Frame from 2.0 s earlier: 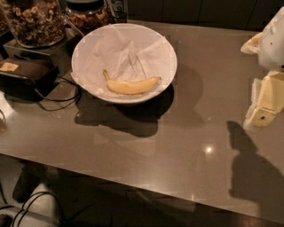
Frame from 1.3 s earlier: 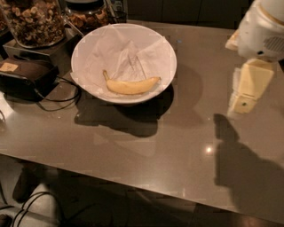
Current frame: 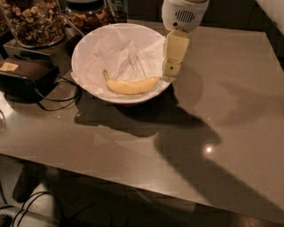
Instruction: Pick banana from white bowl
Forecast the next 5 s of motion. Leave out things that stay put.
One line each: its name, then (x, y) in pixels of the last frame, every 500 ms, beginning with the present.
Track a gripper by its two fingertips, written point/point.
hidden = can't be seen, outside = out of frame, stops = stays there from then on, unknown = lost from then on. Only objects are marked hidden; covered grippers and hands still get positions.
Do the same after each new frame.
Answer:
robot gripper: (168, 81)/(169, 44) (166, 80)/(168, 46) (164, 79)/(167, 47) (163, 78)/(166, 47) (162, 77)/(165, 47) (162, 78)/(163, 47) (159, 80)/(159, 46) (157, 80)/(157, 46) (152, 80)/(151, 46) (144, 81)/(144, 47) (139, 80)/(138, 50)

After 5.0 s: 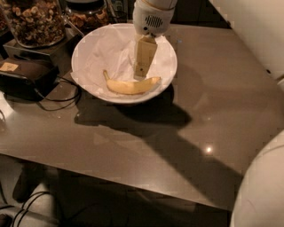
robot gripper: (139, 80)/(138, 50) (137, 82)/(137, 53) (136, 85)/(135, 56) (135, 86)/(134, 59) (133, 89)/(133, 62) (132, 93)/(132, 67) (131, 95)/(131, 70) (131, 96)/(131, 74) (132, 94)/(132, 80) (133, 93)/(133, 81) (136, 92)/(136, 81)

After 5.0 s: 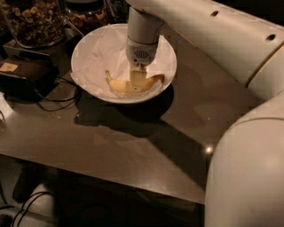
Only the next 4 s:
yellow banana: (134, 85) (137, 79) (134, 74) (136, 73) (140, 74) (140, 74) (139, 75) (138, 80) (138, 83)
robot gripper: (136, 92)/(136, 81) (138, 86)/(138, 75) (135, 81)/(134, 70) (138, 81)/(137, 69) (142, 82)/(141, 70) (144, 83)/(143, 70) (143, 84)/(142, 71) (143, 89)/(141, 75) (142, 94)/(140, 78)

